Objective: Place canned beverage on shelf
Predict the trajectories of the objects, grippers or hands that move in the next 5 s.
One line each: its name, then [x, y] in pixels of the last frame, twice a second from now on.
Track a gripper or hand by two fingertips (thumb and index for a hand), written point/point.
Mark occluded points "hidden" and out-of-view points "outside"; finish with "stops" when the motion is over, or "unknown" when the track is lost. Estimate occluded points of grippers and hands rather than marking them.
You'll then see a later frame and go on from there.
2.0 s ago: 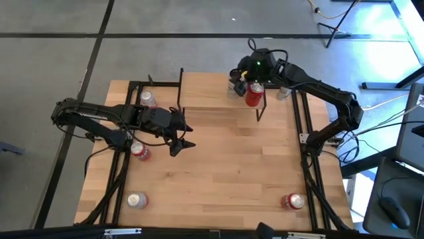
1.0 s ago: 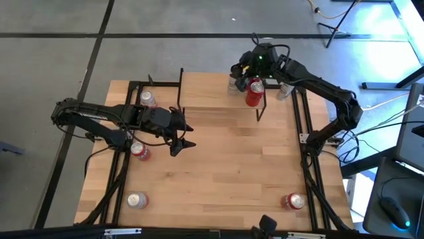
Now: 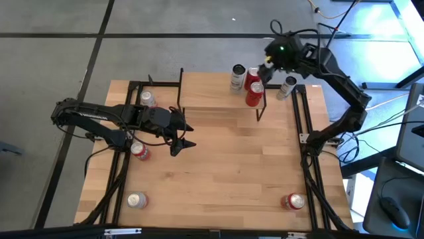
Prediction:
silver can with black top: [286, 88] [286, 88] [286, 88] [286, 88] [286, 88] [286, 89] [285, 90] [281, 94] [282, 95] [283, 110] [266, 131]
robot's right gripper: [260, 66]/[273, 54] [283, 73]/[297, 68] [284, 79]/[298, 77] [283, 78]/[297, 77] [284, 80]/[297, 79] [284, 83]/[297, 81] [281, 88]/[293, 84] [276, 92]/[288, 89] [278, 92]/[287, 89] [283, 104]/[292, 100] [272, 128]/[278, 122]

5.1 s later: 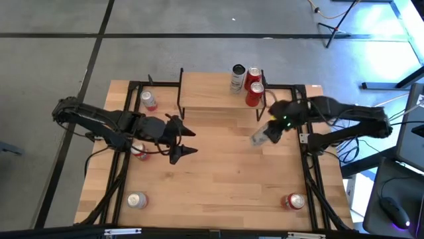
silver can with black top: [262, 135] [240, 148] [229, 119] [237, 92] [238, 91] stops
robot's left gripper: [196, 136]/[198, 150] [195, 146]/[197, 160] [192, 150]/[194, 165] [191, 150]/[194, 165] [191, 149]/[194, 163] [192, 149]/[194, 163] [191, 149]/[194, 163] [192, 148]/[194, 163] [193, 145]/[195, 160] [164, 112]/[176, 120] [141, 96]/[155, 101]
robot's right gripper: [265, 132]/[270, 125] [240, 148]/[243, 138] [230, 118]/[236, 109] [238, 92]/[246, 86] [241, 89]/[249, 82] [240, 91]/[248, 83] [236, 88]/[246, 78] [233, 83]/[242, 72] [235, 145]/[238, 128] [255, 155]/[259, 139] [255, 154]/[259, 140]

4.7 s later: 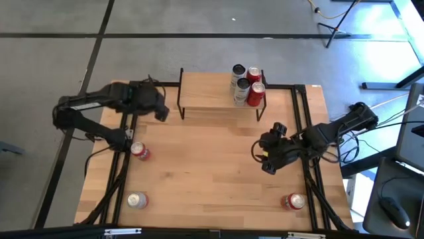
white and pink can: hidden hidden hidden [149, 101] [150, 102] [154, 108] [178, 118] [207, 129] [215, 131] [216, 124] [214, 102]
robot's left gripper: [148, 103]/[163, 109] [139, 94]/[153, 99] [141, 93]/[154, 98] [142, 92]/[154, 98] [144, 96]/[154, 102] [145, 101]/[154, 107] [161, 106]/[167, 113] [202, 118]/[204, 130] [210, 116]/[212, 129] [214, 111]/[216, 124] [211, 88]/[215, 99]
robot's right gripper: [256, 155]/[260, 141] [254, 153]/[260, 139] [256, 152]/[262, 138] [256, 152]/[262, 138] [257, 151]/[263, 138] [260, 152]/[264, 137] [253, 141]/[258, 126] [235, 121]/[237, 115] [228, 128]/[228, 126] [226, 128]/[226, 126] [255, 117]/[255, 116]

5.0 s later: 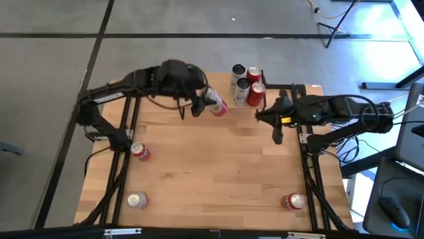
white and pink can: [214, 102] [215, 84] [217, 82] [219, 83] [218, 84] [217, 84] [217, 84] [219, 83] stops
human hand: outside outside [187, 237]/[184, 229] [189, 235]/[185, 229] [190, 233]/[185, 227] [189, 235]/[185, 228] [171, 237]/[167, 232] [175, 234]/[171, 226] outside outside outside
robot's left gripper: [211, 88]/[215, 99] [212, 73]/[217, 83] [216, 72]/[220, 82] [217, 73]/[222, 83] [217, 72]/[222, 83] [218, 72]/[224, 85] [201, 72]/[207, 85] [205, 76]/[212, 88] [207, 76]/[213, 89] [206, 119]/[209, 136] [185, 163]/[189, 178]
robot's right gripper: [255, 117]/[255, 116] [258, 117]/[258, 116] [258, 122]/[258, 120] [258, 122]/[258, 120] [258, 122]/[258, 120] [258, 122]/[258, 120] [258, 121]/[258, 120] [258, 121]/[258, 120] [258, 125]/[258, 124] [259, 146]/[260, 145] [255, 149]/[255, 148]

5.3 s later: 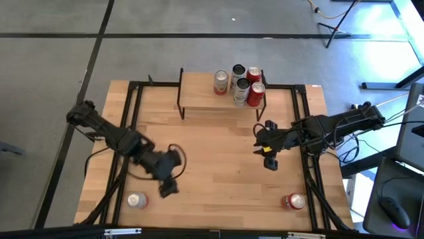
white and pink can: [138, 200] [138, 200] [138, 200] [138, 200] [138, 200] [136, 200] [154, 190] [193, 156] [219, 132] [224, 128] [224, 128]
robot's left gripper: [172, 178]/[177, 192] [148, 193]/[158, 206] [126, 198]/[139, 209] [127, 195]/[139, 206] [129, 194]/[139, 206] [128, 192]/[135, 205] [143, 187]/[150, 197] [185, 143]/[189, 155] [215, 123]/[217, 137] [217, 119]/[219, 133] [217, 119]/[219, 133]
robot's right gripper: [254, 152]/[254, 147] [255, 150]/[260, 133] [256, 151]/[259, 135] [256, 150]/[259, 134] [256, 150]/[259, 134] [256, 150]/[259, 134] [256, 151]/[258, 135] [243, 148]/[243, 138] [237, 133]/[237, 131] [235, 135]/[235, 135] [241, 126]/[241, 126]

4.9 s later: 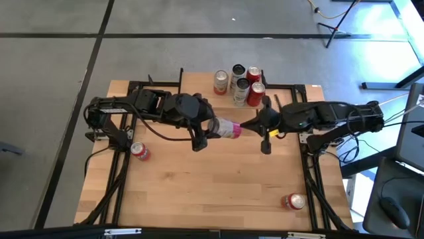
white and pink can: [225, 128] [224, 122] [224, 105] [224, 94] stops
robot's left gripper: [217, 119]/[219, 133] [220, 113]/[223, 127] [222, 93]/[226, 105] [222, 85]/[226, 96] [222, 83]/[226, 94] [223, 82]/[226, 95] [221, 77]/[224, 93] [183, 92]/[188, 108] [151, 117]/[159, 131] [140, 142]/[148, 155] [132, 143]/[140, 157]
robot's right gripper: [240, 125]/[240, 125] [234, 131]/[234, 131] [251, 120]/[251, 120] [255, 118]/[255, 118] [255, 116]/[255, 116] [255, 116]/[255, 116] [255, 116]/[255, 116] [252, 120]/[252, 120] [250, 127]/[253, 117] [249, 132]/[254, 114] [253, 134]/[257, 117]

